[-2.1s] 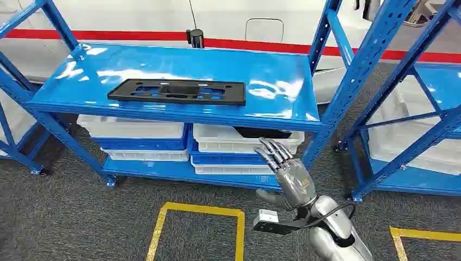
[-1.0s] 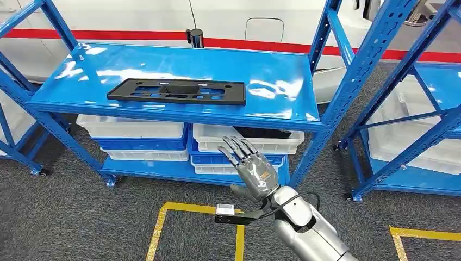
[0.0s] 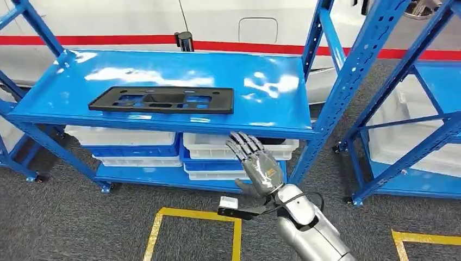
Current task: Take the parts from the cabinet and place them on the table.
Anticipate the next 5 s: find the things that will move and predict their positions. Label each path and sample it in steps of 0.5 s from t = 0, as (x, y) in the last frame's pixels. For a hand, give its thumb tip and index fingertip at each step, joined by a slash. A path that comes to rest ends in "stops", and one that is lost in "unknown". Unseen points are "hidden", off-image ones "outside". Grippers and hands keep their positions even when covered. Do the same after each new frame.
black license plate holder: (165, 99) (154, 125) (148, 142) (140, 144) stops
right robot hand: (236, 181)/(226, 142) (234, 183)/(223, 145) (235, 182)/(224, 144) (234, 181)/(224, 142) (223, 175)/(209, 136) (205, 176)/(184, 138) (193, 182)/(170, 147) (186, 174)/(162, 140) (181, 167)/(156, 136) (184, 165)/(163, 137) (189, 154)/(174, 127)

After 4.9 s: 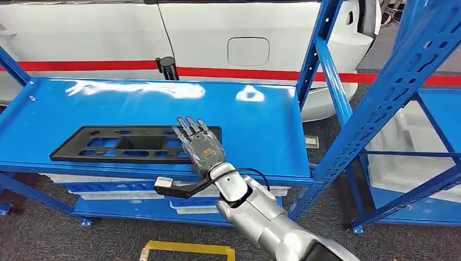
black license plate holder: (141, 144) (143, 138) (140, 139) (140, 138) (136, 136) (112, 127) (124, 149) (145, 177) (151, 184) (153, 186) (150, 187)
right robot hand: (189, 156)/(173, 128) (192, 146)/(180, 123) (192, 146)/(181, 132) (190, 146)/(179, 132) (187, 141)/(176, 129) (184, 131)/(172, 115) (191, 125)/(178, 107) (200, 122)/(187, 100) (202, 123)/(189, 101) (205, 126)/(192, 105) (200, 128)/(187, 106)

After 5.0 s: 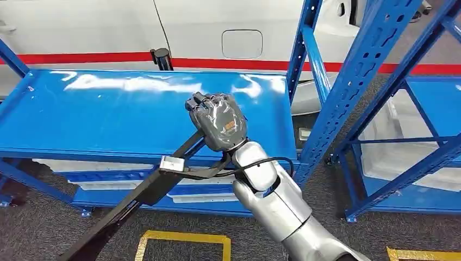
black license plate holder: (150, 187) (149, 188) (147, 189) (147, 189) (147, 191) (152, 192) (154, 191) (162, 190) (170, 190) (178, 189) (184, 189)
right robot hand: (200, 128)/(187, 106) (196, 127)/(183, 106) (192, 127)/(179, 107) (192, 127)/(180, 108) (190, 129)/(178, 109) (194, 131)/(184, 110) (196, 132)/(185, 111) (203, 134)/(194, 114) (214, 139)/(207, 119) (224, 141)/(219, 123) (231, 143)/(226, 125)

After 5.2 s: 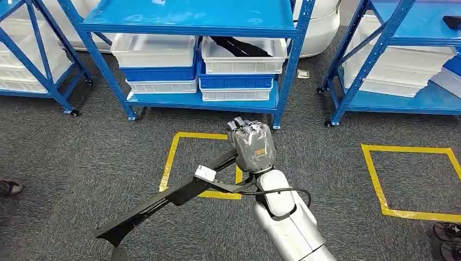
black license plate holder: (186, 189) (202, 186) (207, 183) (207, 181) (208, 179) (210, 177) (216, 172) (222, 168) (225, 167) (227, 166) (230, 164)
right robot hand: (233, 143)/(229, 126) (250, 145)/(247, 128) (254, 143)/(251, 126) (255, 141)/(252, 124) (256, 139)/(254, 122) (259, 137)/(256, 120) (266, 133)/(263, 117) (273, 130)/(271, 114) (275, 130)/(273, 114) (278, 128)/(277, 113) (281, 128)/(280, 111)

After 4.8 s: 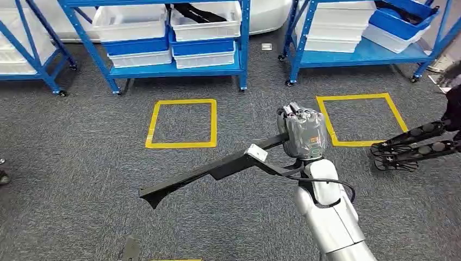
black license plate holder: (230, 164) (230, 164) (243, 159) (255, 154) (267, 150) (272, 154) (275, 153) (276, 152) (276, 151) (277, 150) (278, 146)
right robot hand: (281, 128)/(280, 112) (281, 128)/(280, 111) (298, 127)/(297, 110) (314, 125)/(315, 108) (328, 125)/(330, 108) (332, 129)/(334, 113) (336, 129)/(338, 112) (336, 128)/(339, 111) (336, 127)/(339, 110) (337, 126)/(339, 109) (338, 123)/(341, 106)

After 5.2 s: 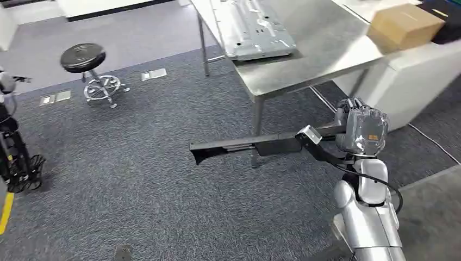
black license plate holder: (278, 145) (284, 139) (299, 136) (324, 131) (346, 130) (348, 133) (345, 135) (345, 132) (359, 125) (374, 124) (386, 124)
right robot hand: (339, 121)/(341, 105) (346, 117)/(349, 99) (364, 116)/(368, 98) (395, 113)/(400, 94) (421, 111)/(427, 92) (421, 115)/(428, 96) (415, 117)/(420, 99) (411, 116)/(416, 99) (425, 110)/(428, 93) (441, 111)/(444, 94) (455, 112)/(460, 97)

